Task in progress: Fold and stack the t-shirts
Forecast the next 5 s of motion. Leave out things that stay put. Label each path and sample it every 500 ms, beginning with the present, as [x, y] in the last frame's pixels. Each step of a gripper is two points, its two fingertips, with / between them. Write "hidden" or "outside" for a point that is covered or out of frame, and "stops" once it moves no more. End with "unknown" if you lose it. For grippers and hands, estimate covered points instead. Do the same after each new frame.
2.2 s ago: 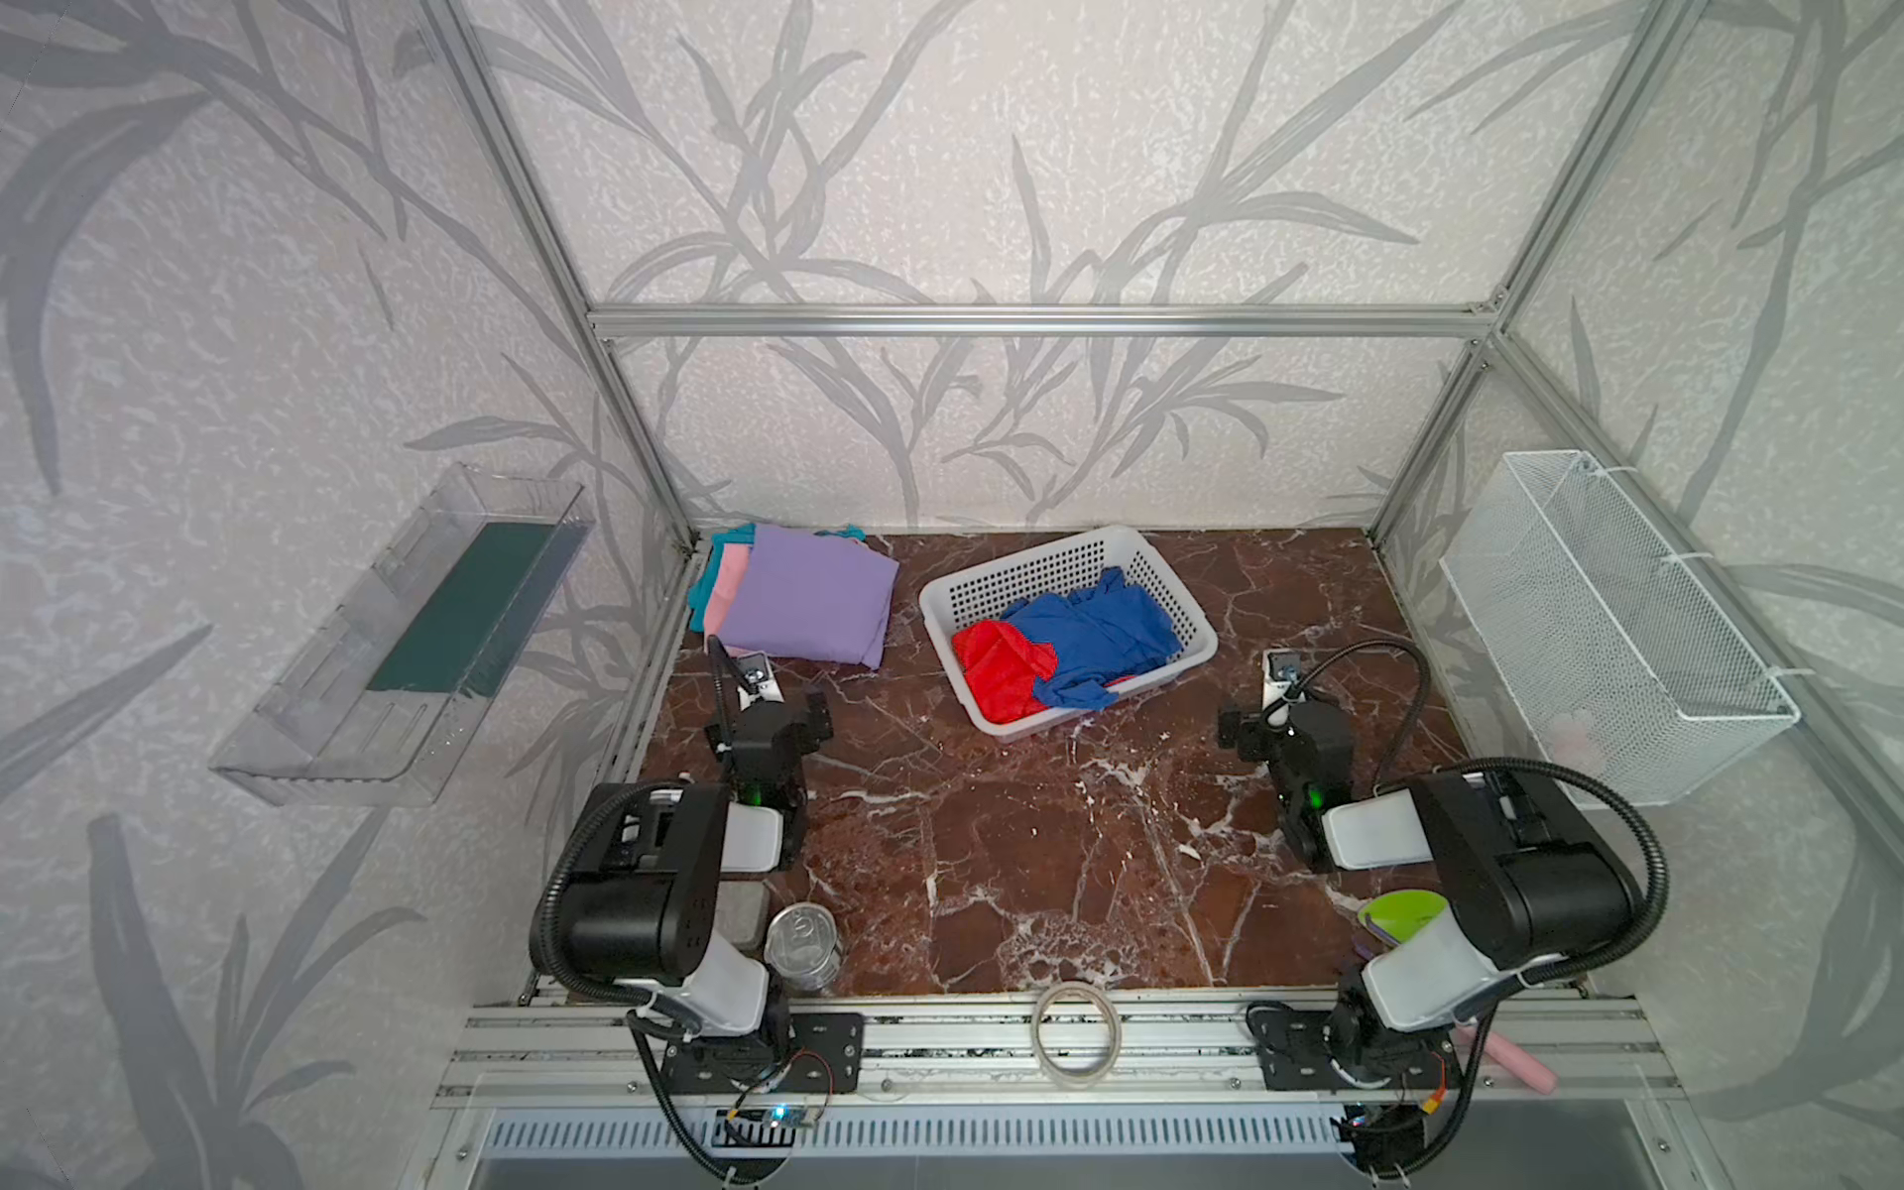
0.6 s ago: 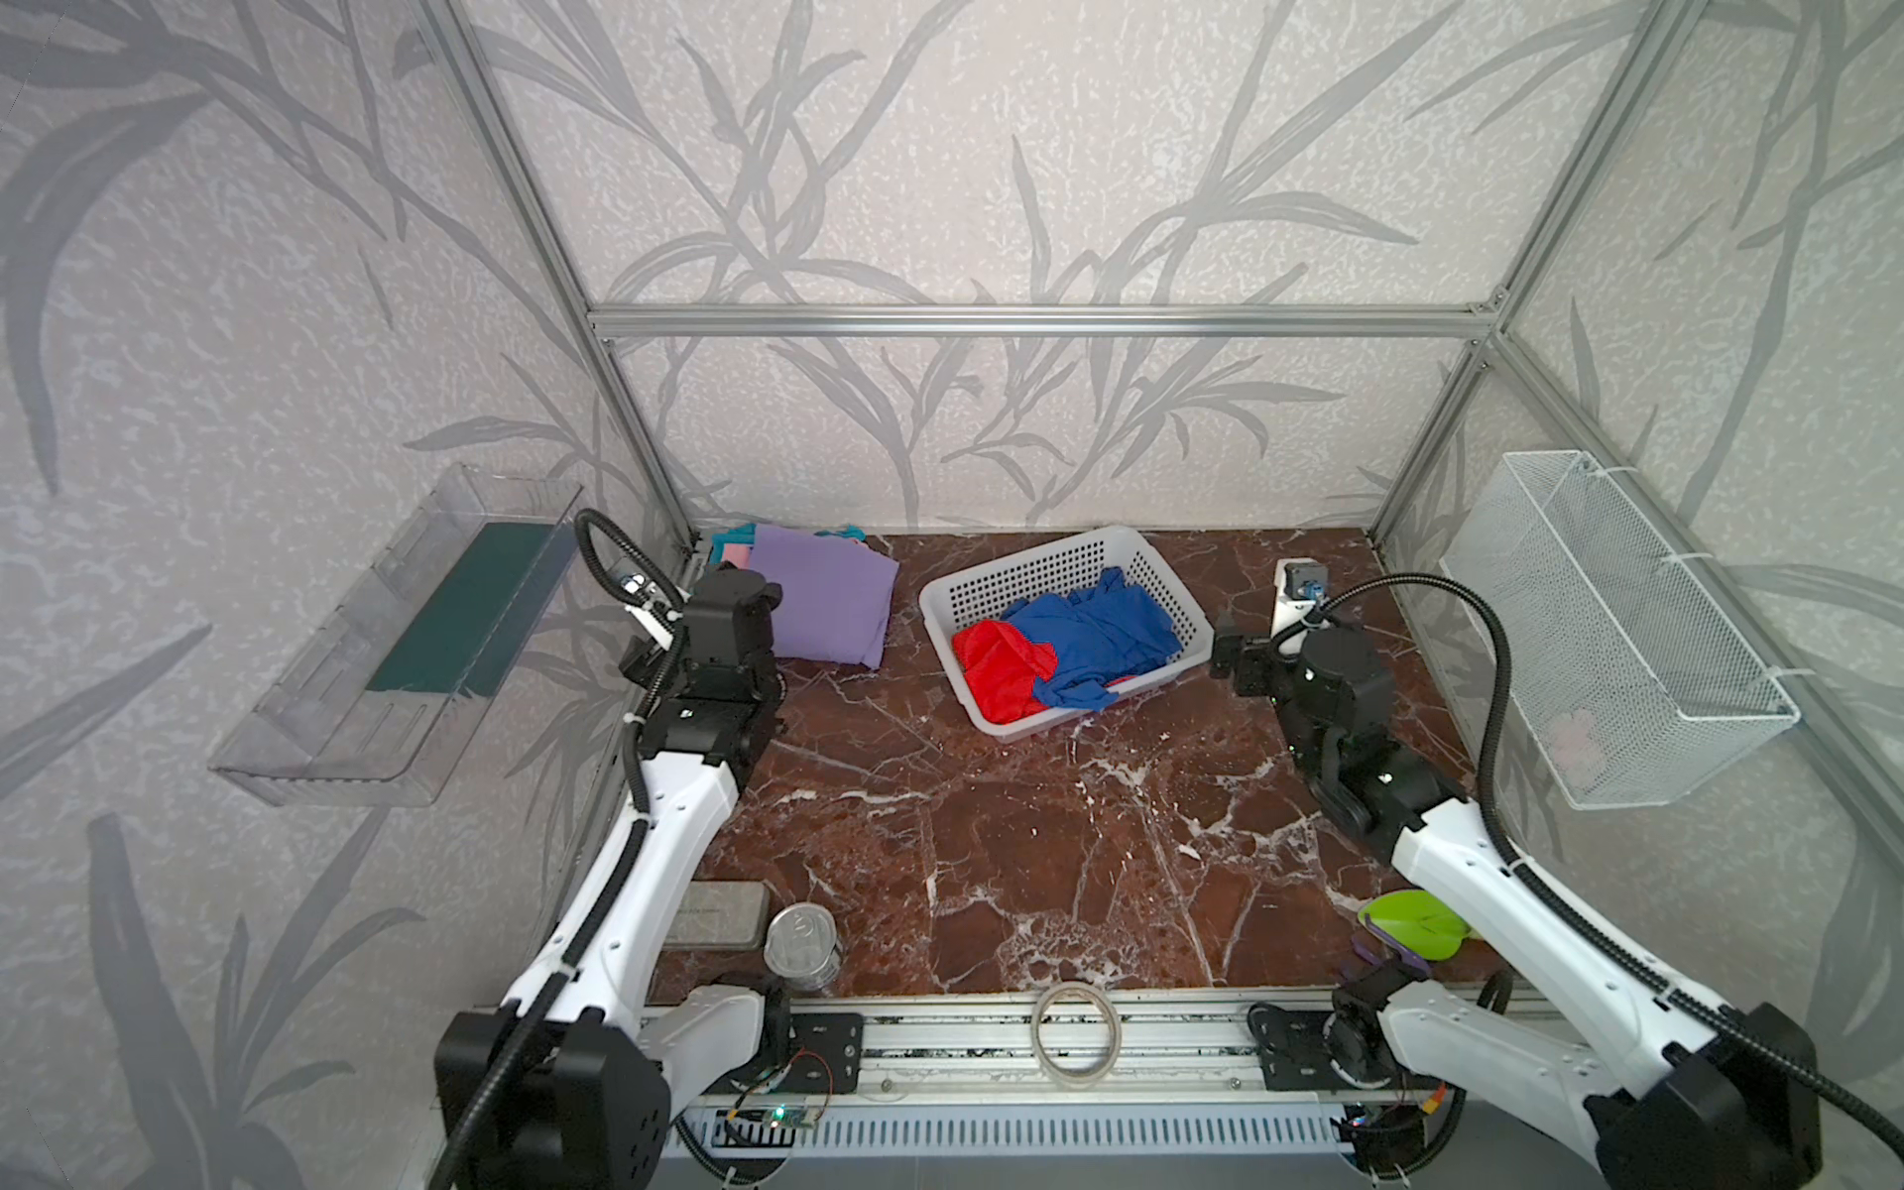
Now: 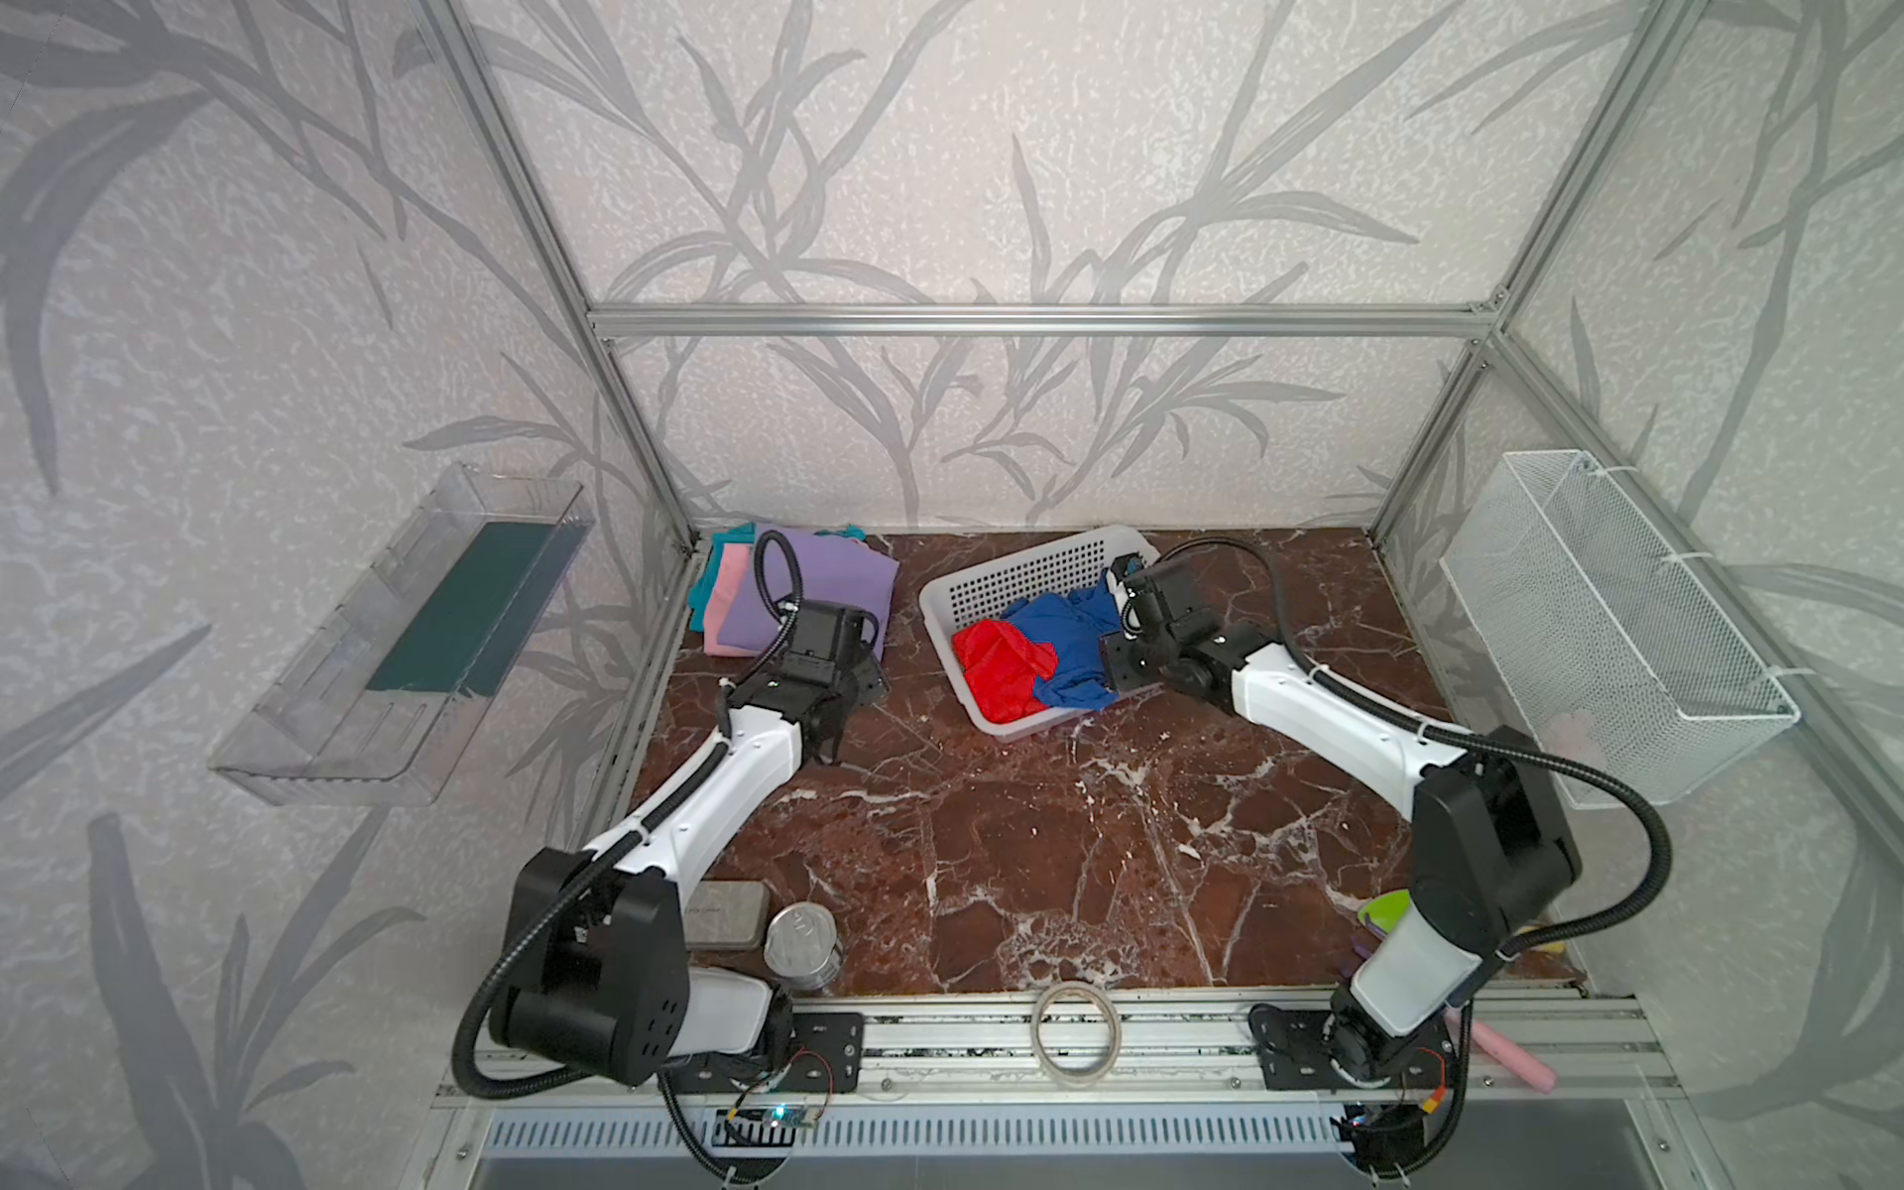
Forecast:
white plastic laundry basket: [1068, 625] [1077, 625] [1107, 619] [1134, 616] [1181, 613] [1194, 618] [1202, 621] [1235, 609] [1301, 587] [1331, 572] [1344, 566]
blue printed t-shirt: [1089, 637] [1095, 640] [1128, 622] [1146, 605] [1175, 592] [1184, 603] [1197, 610] [1239, 604] [1299, 587] [1327, 569] [1338, 560]
red t-shirt: [1003, 666] [1017, 666] [1065, 669] [1106, 666] [1184, 663] [1210, 675] [1223, 677] [1253, 653] [1319, 616] [1351, 593] [1366, 584]
robot's left gripper: [824, 690]/[866, 666] [948, 712]/[975, 703] [1033, 737]/[1058, 734] [850, 613]/[899, 593] [968, 607]/[1015, 591] [1101, 683]/[1138, 673] [960, 652]/[998, 634] [870, 685]/[911, 664] [883, 701]/[921, 681] stops
robot's right gripper: [1102, 654]/[1139, 644] [1043, 643]/[1081, 634] [1051, 660]/[1092, 653] [1041, 725]/[1076, 715] [1200, 683]/[1250, 686] [1128, 642]/[1181, 642] [1073, 626]/[1116, 625] [1123, 634]/[1132, 633] [1206, 610]/[1214, 609] [1247, 583]/[1255, 581] [1239, 591]/[1275, 586]

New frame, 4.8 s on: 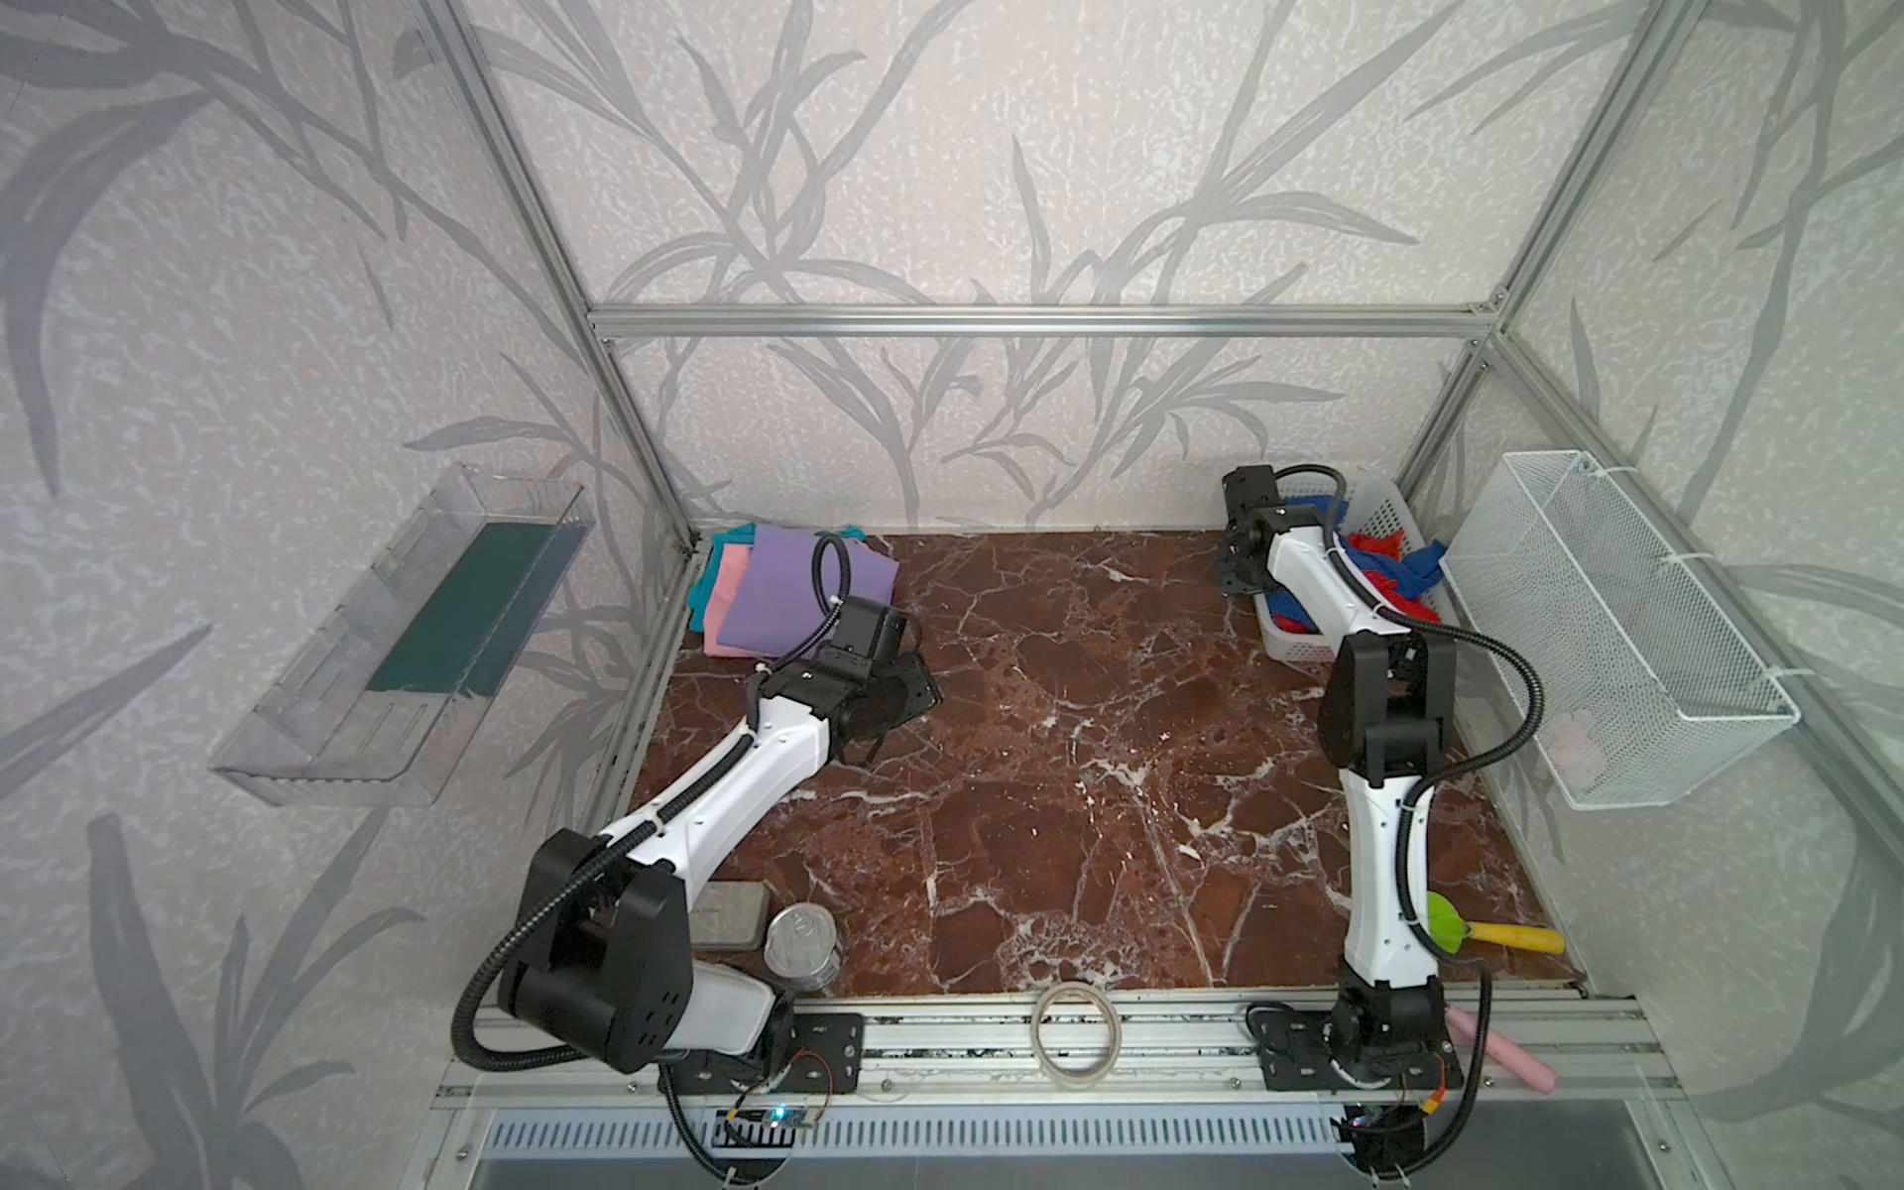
white plastic laundry basket: [1342, 568] [1342, 564] [1339, 562] [1339, 562] [1339, 562] [1328, 567] [1297, 577] stops
blue printed t-shirt: [1336, 562] [1335, 558] [1329, 556] [1325, 558] [1321, 562] [1310, 562] [1281, 568] [1245, 556] [1174, 590] [1046, 719] [997, 759]
red t-shirt: [1366, 586] [1364, 583] [1363, 583] [1363, 584] [1366, 586] [1357, 590] [1321, 608] [1304, 614] [1319, 607] [1307, 607] [1300, 607]
robot's left gripper: [894, 704]/[931, 683] [896, 708]/[932, 687] [900, 710]/[936, 690] [909, 721]/[945, 701] [914, 729]/[949, 709] stops
robot's right gripper: [1245, 582]/[1266, 578] [1253, 586]/[1295, 585] [1293, 579]/[1342, 584] [1282, 565]/[1319, 570] [1282, 573]/[1328, 584] [1296, 577]/[1297, 577] [1279, 576]/[1280, 576] [1215, 538]/[1215, 538] [1125, 428]/[1125, 428] [1077, 560]/[1123, 552] [1169, 599]/[1169, 599]

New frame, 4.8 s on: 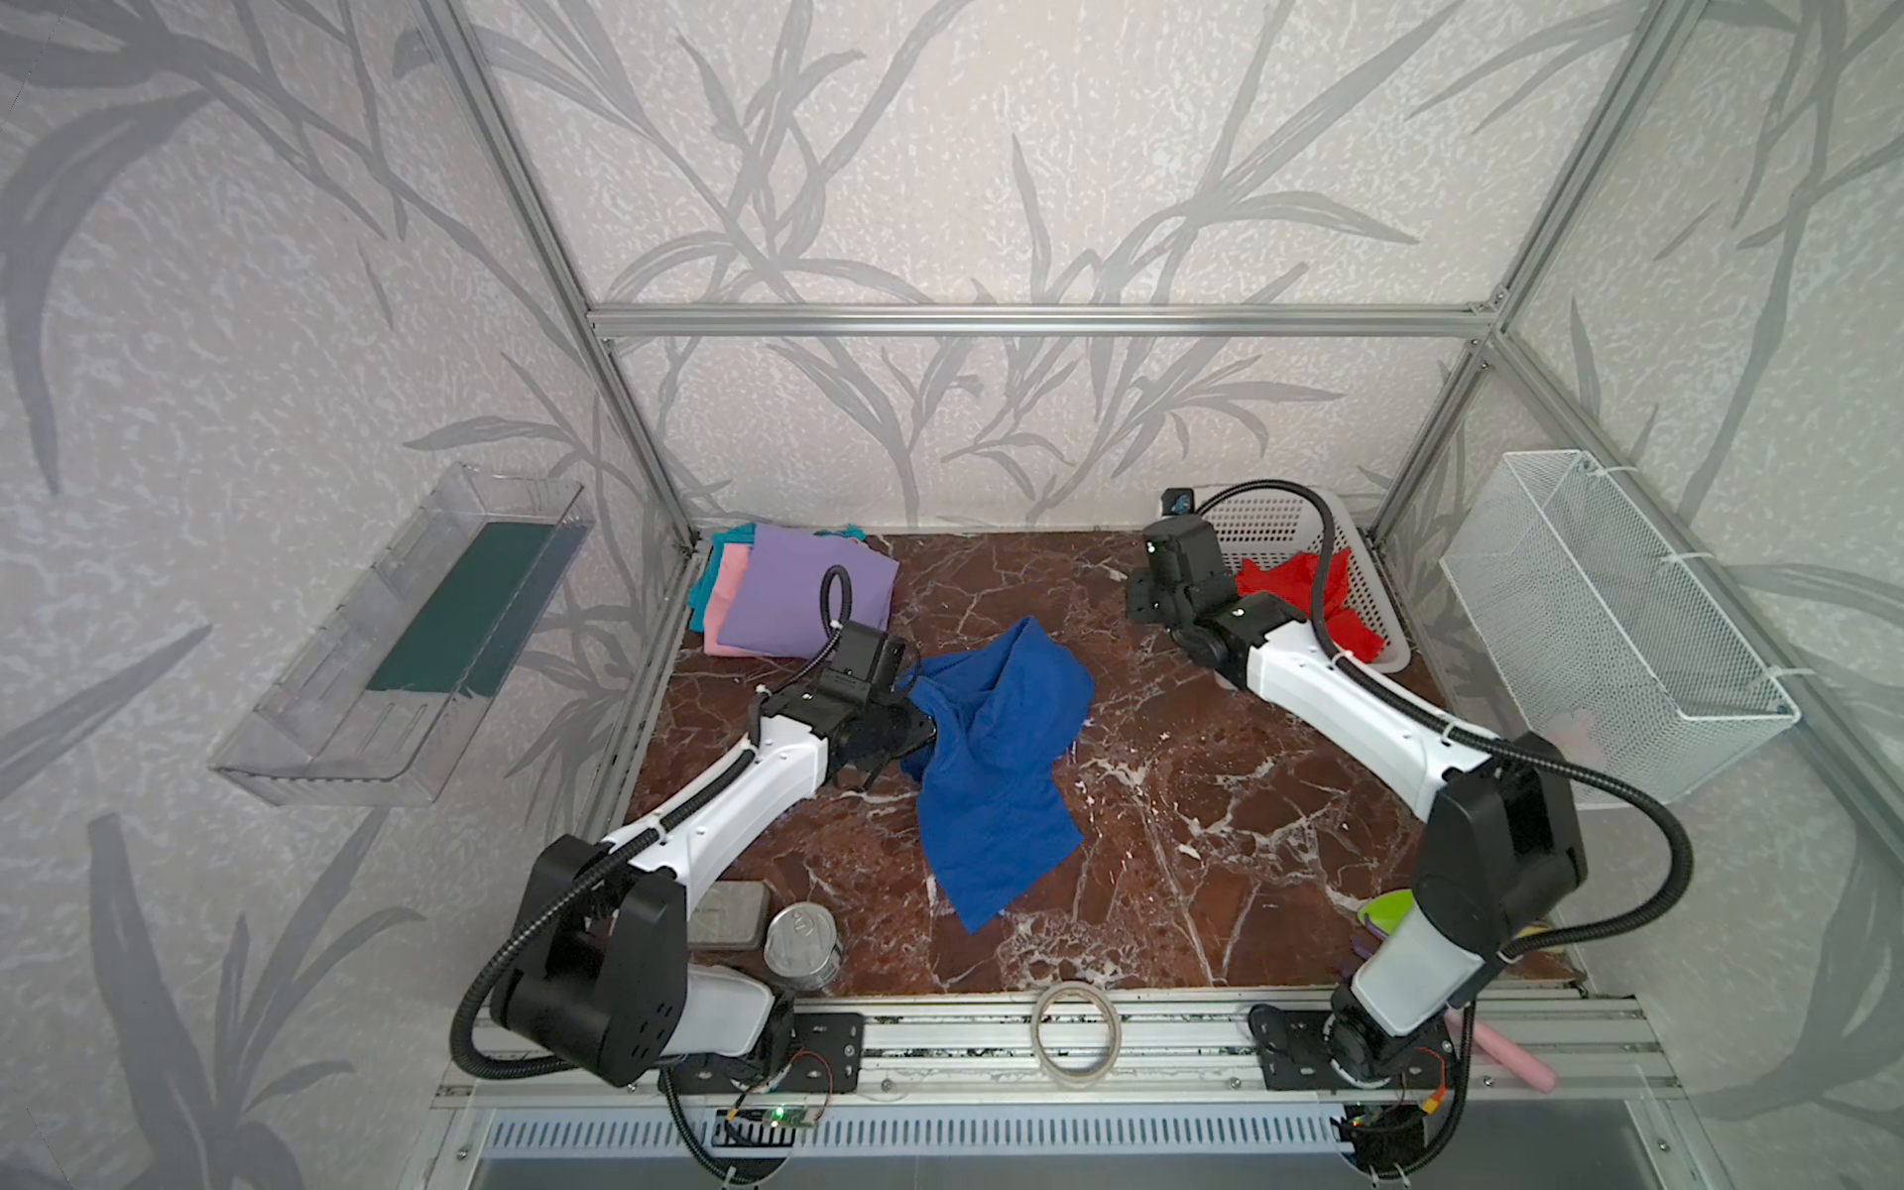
white plastic laundry basket: [1297, 583] [1282, 583] [1339, 577] [1366, 574] stops
blue printed t-shirt: [997, 759] [997, 759] [997, 759] [1000, 759] [990, 733] [985, 719] [985, 723] [985, 723] [979, 708] [996, 687] [1026, 660]
red t-shirt: [1303, 607] [1294, 607] [1357, 601] [1383, 598] stops
robot's left gripper: [905, 742]/[946, 719] [916, 745]/[955, 723] [923, 741]/[962, 720] [932, 735]/[969, 716] [946, 683]/[947, 683] [930, 675]/[931, 675] [932, 683]/[933, 683] [942, 667]/[942, 667] [947, 667]/[948, 667] [940, 672]/[941, 672] [913, 677]/[953, 666]
robot's right gripper: [1150, 573]/[1159, 573] [1180, 627]/[1182, 627] [1245, 588]/[1252, 589] [1247, 574]/[1255, 575] [1116, 638]/[1142, 637] [971, 777]/[1032, 746] [1005, 692]/[1005, 692] [1082, 599]/[1119, 593] [940, 710]/[956, 702] [1063, 621]/[1063, 621] [1105, 568]/[1106, 567]

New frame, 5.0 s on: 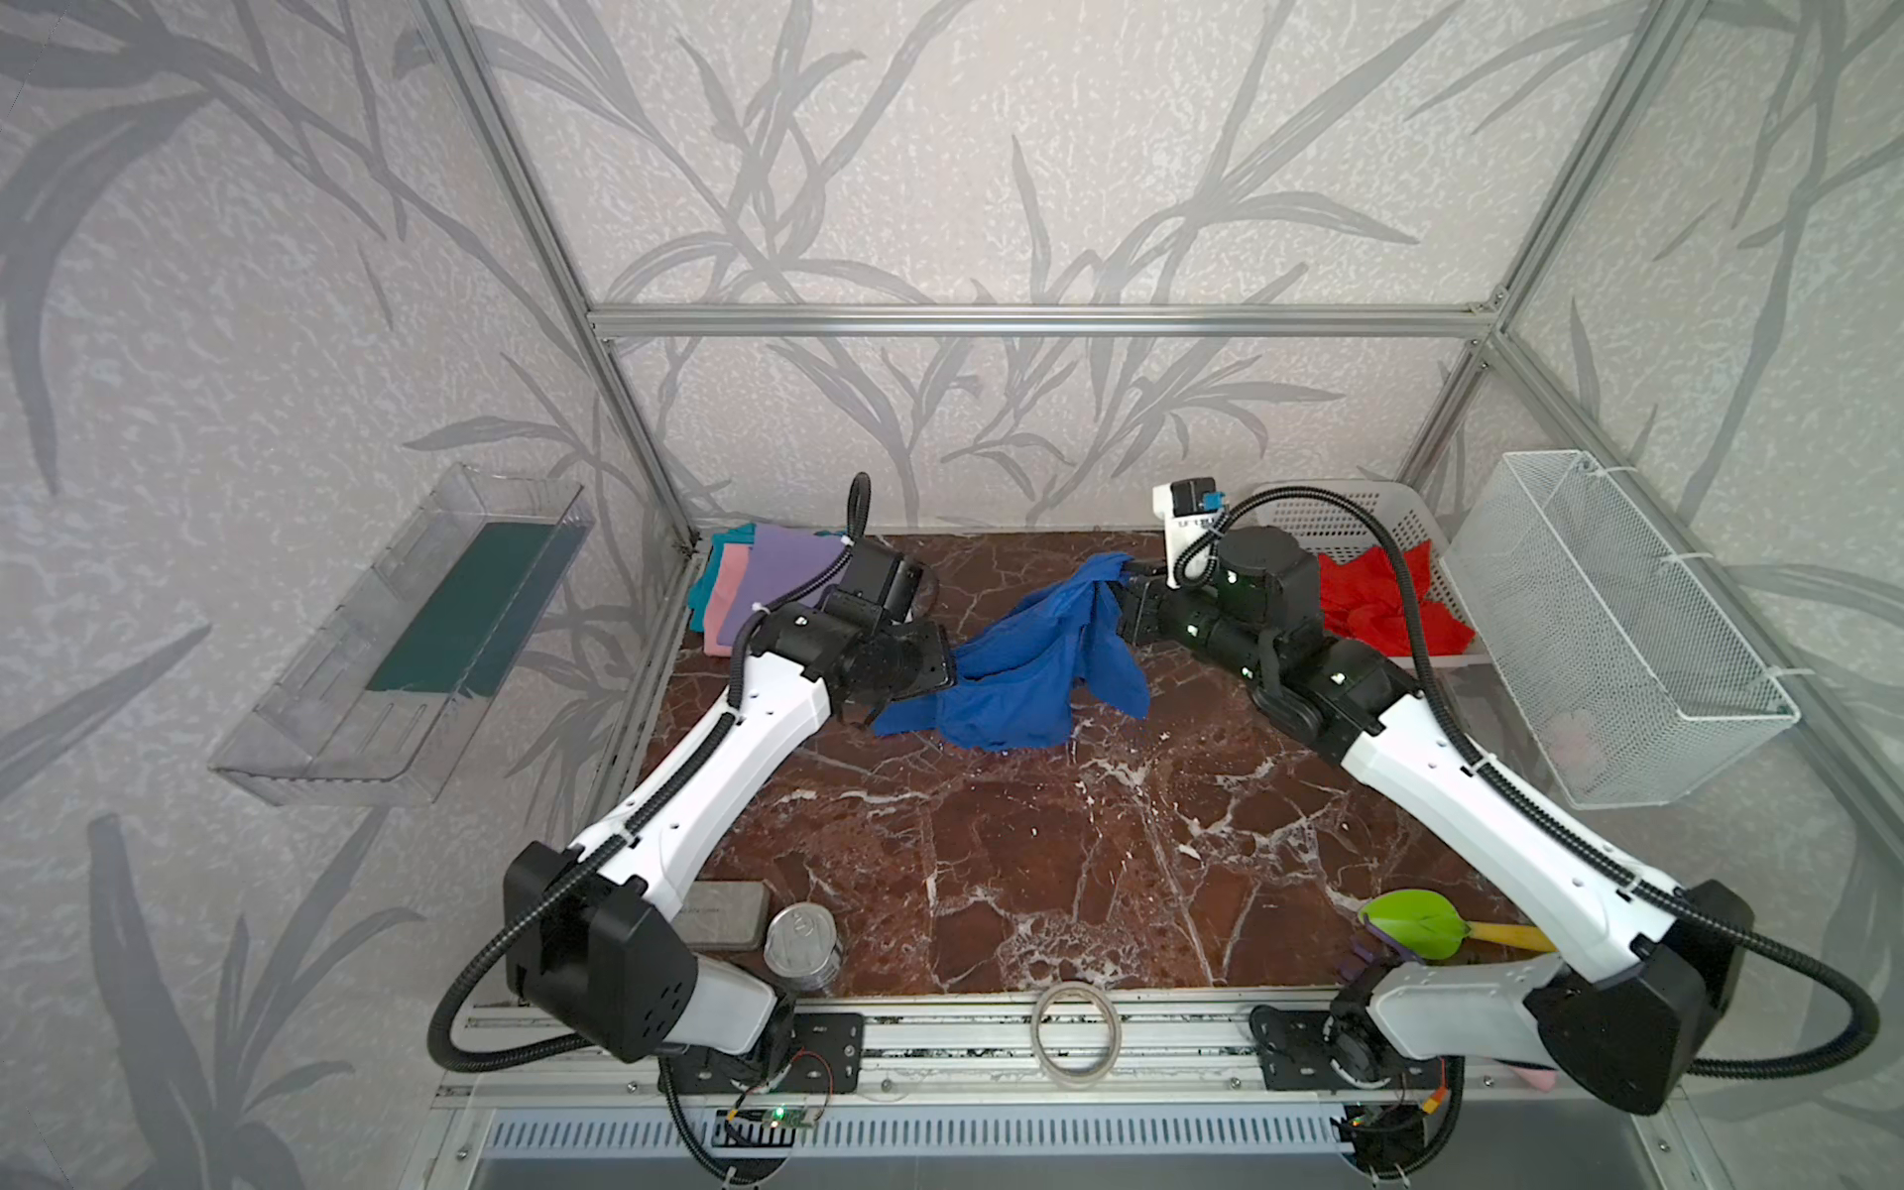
blue printed t-shirt: [1026, 660] [996, 685] [980, 691] [968, 660] [918, 640] [880, 654] [887, 649] [887, 646] [900, 635] [980, 593] [1028, 684]
robot's left gripper: [913, 677]/[953, 666] [909, 596]/[977, 581] [986, 628]/[1008, 629] [994, 521]/[995, 522] [915, 449]/[916, 449] [873, 448]/[874, 448] [843, 460]/[844, 460] [850, 448]/[850, 448] [844, 449]/[845, 450] [817, 457]/[818, 457] [845, 544]/[845, 544]
robot's right gripper: [1105, 567]/[1106, 567] [1006, 603]/[1006, 602] [993, 608]/[993, 607] [1012, 642]/[1053, 627] [1046, 662]/[1092, 636] [877, 777]/[904, 744] [1047, 576]/[1047, 576] [985, 729]/[1024, 687] [913, 725]/[939, 701] [1101, 562]/[1101, 562] [1211, 638]/[1212, 638]

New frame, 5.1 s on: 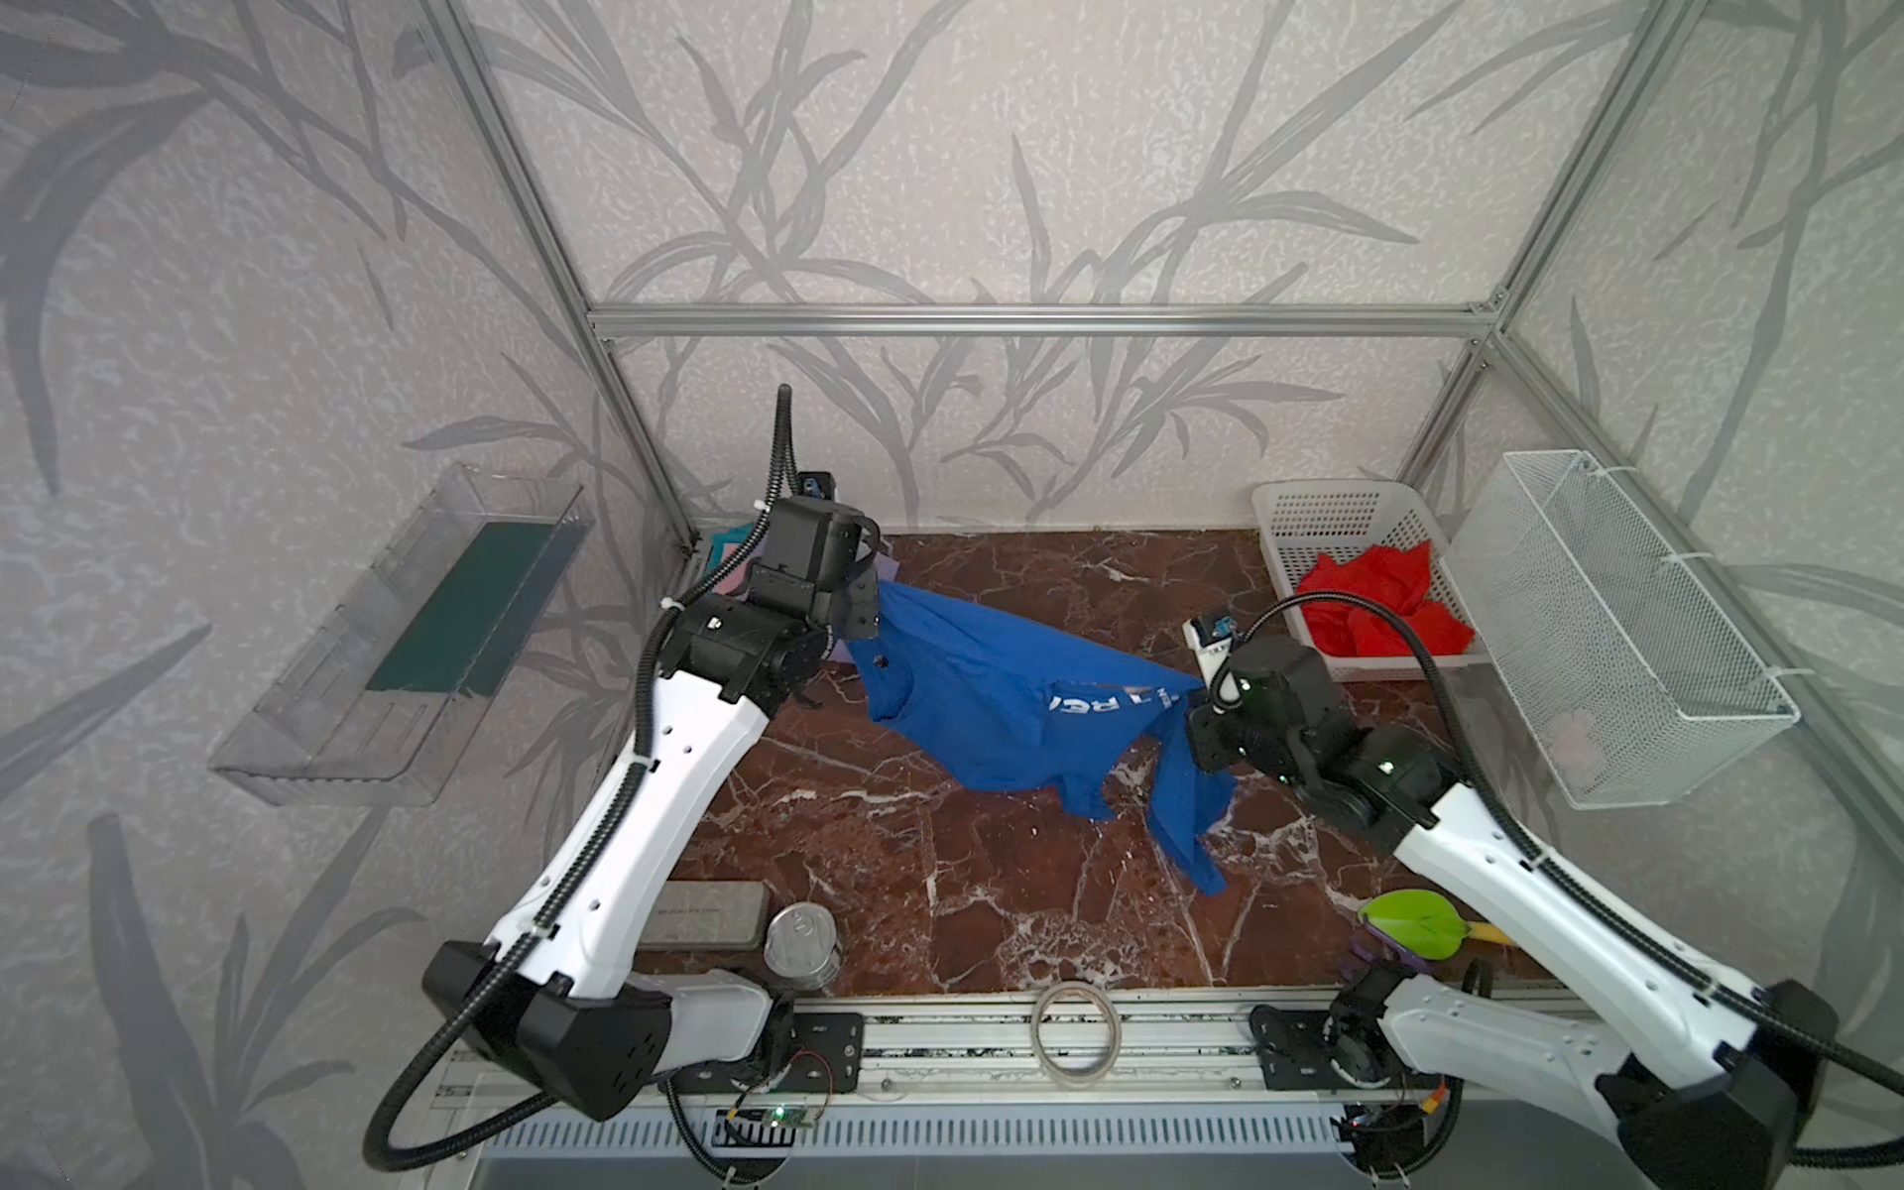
blue printed t-shirt: [1032, 711] [1053, 738] [1048, 736] [1044, 735] [1044, 735] [1047, 749] [1054, 760] [1056, 762] [1056, 762] [1059, 762] [1050, 747]
robot's left gripper: [837, 580]/[837, 580] [912, 605]/[912, 605] [889, 601]/[934, 594] [855, 643]/[889, 632] [853, 650]/[894, 635] [854, 657]/[895, 642] [922, 668]/[964, 659] [1021, 705]/[1049, 707] [1051, 713]/[1080, 718] [1053, 700]/[1053, 700] [997, 605]/[997, 605]
robot's right gripper: [1196, 693]/[1196, 693] [1150, 677]/[1151, 677] [1118, 670]/[1158, 658] [1015, 767]/[1038, 754] [1001, 725]/[1021, 719] [979, 675]/[979, 675] [1070, 671]/[1070, 671] [1064, 655]/[1064, 655] [1069, 658]/[1069, 658] [1068, 651]/[1081, 664] [1143, 648]/[1172, 652]

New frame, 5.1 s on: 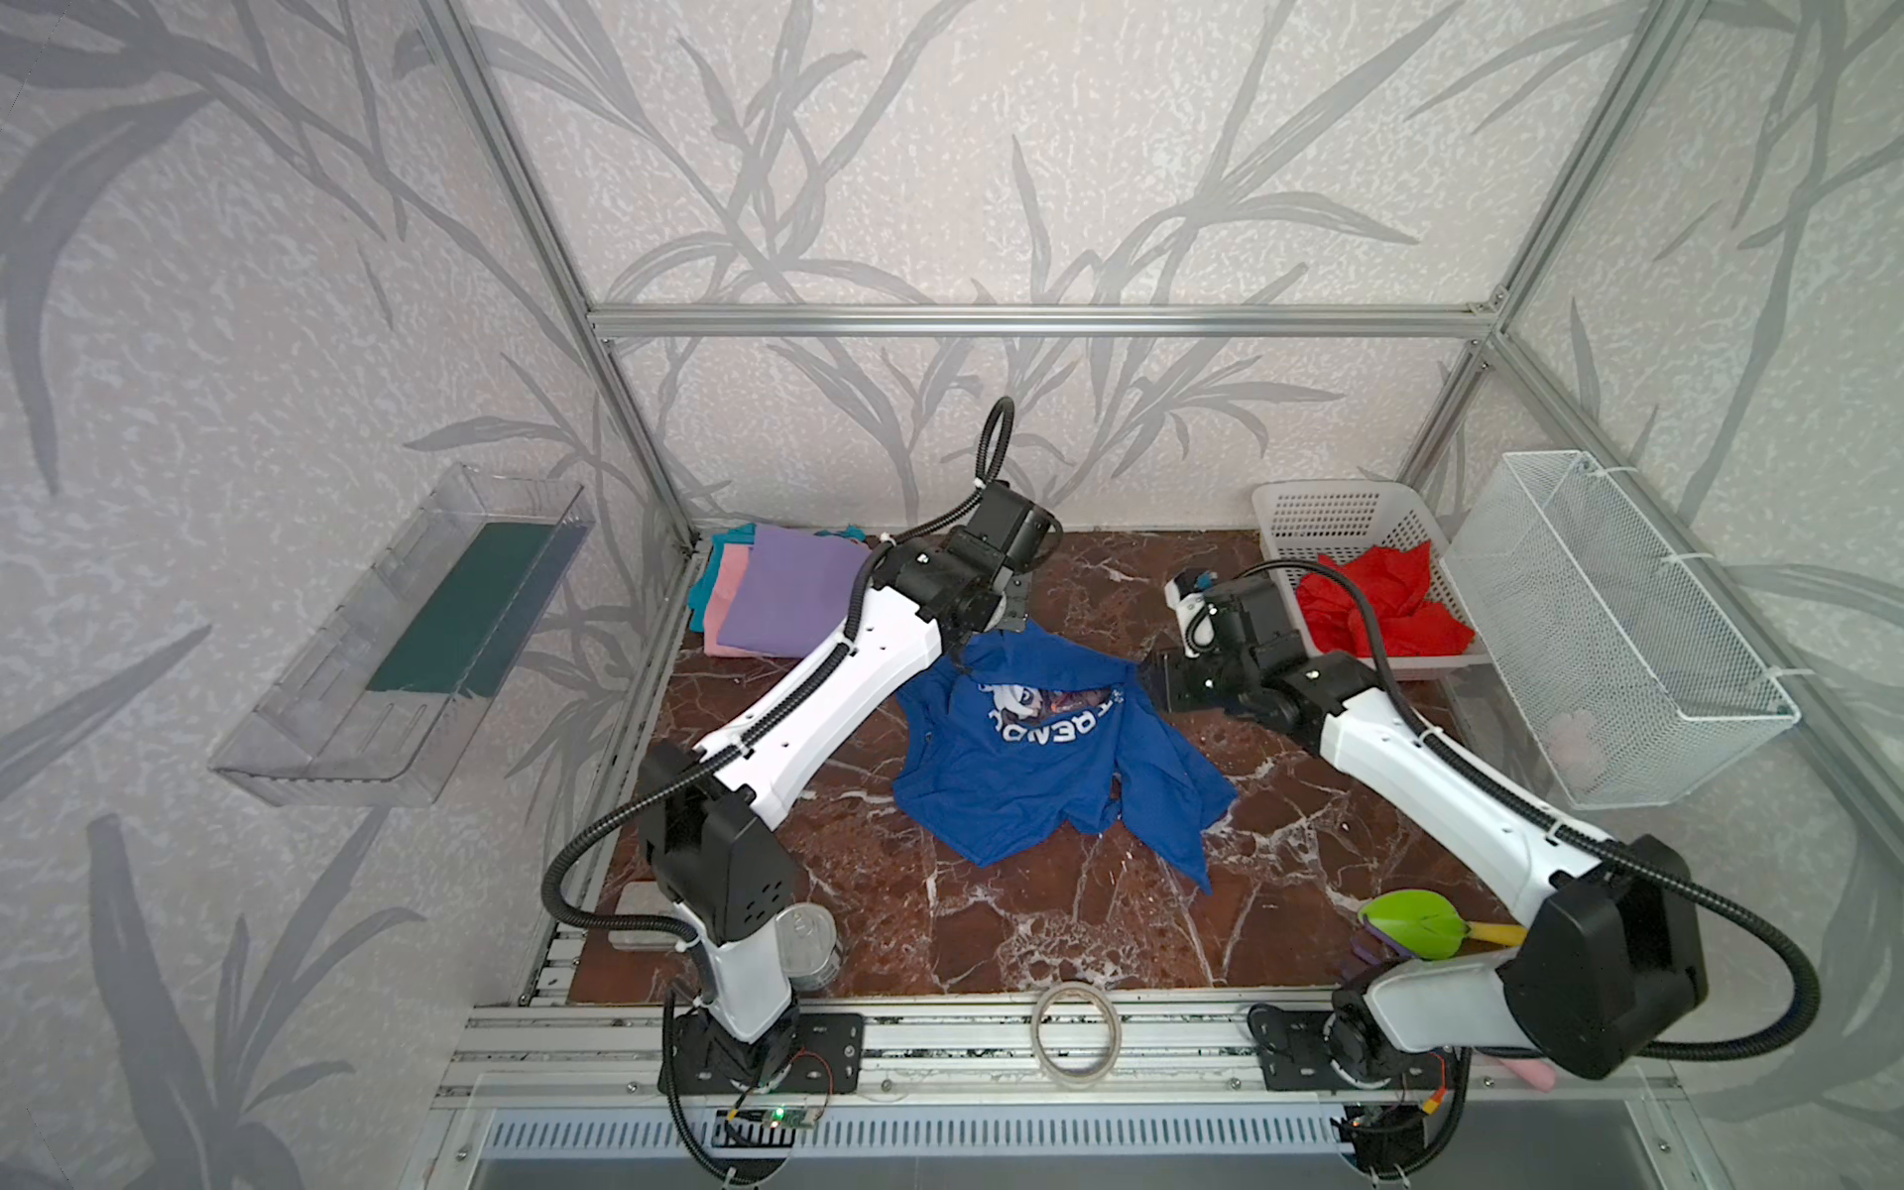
blue printed t-shirt: [1047, 744] [1044, 738] [1041, 735] [1039, 735] [1036, 675] [1026, 646] [925, 735] [931, 735] [931, 732] [951, 693] [976, 652]
robot's left gripper: [986, 590]/[986, 590] [943, 567]/[944, 567] [937, 566]/[937, 566] [930, 569]/[930, 569] [898, 526]/[899, 526] [804, 436]/[804, 435] [873, 461]/[873, 461] [872, 463]/[872, 463] [849, 458]/[850, 458] [818, 453]/[818, 453] [714, 414]/[715, 414]
robot's right gripper: [1137, 673]/[1172, 669] [1134, 757]/[1170, 735] [1156, 736]/[1160, 734] [1129, 772]/[1153, 762] [1184, 650]/[1186, 650] [1228, 658]/[1265, 655] [1070, 720]/[1101, 695] [949, 703]/[974, 671] [939, 742]/[948, 729] [1026, 703]/[1027, 703] [1246, 467]/[1246, 467]

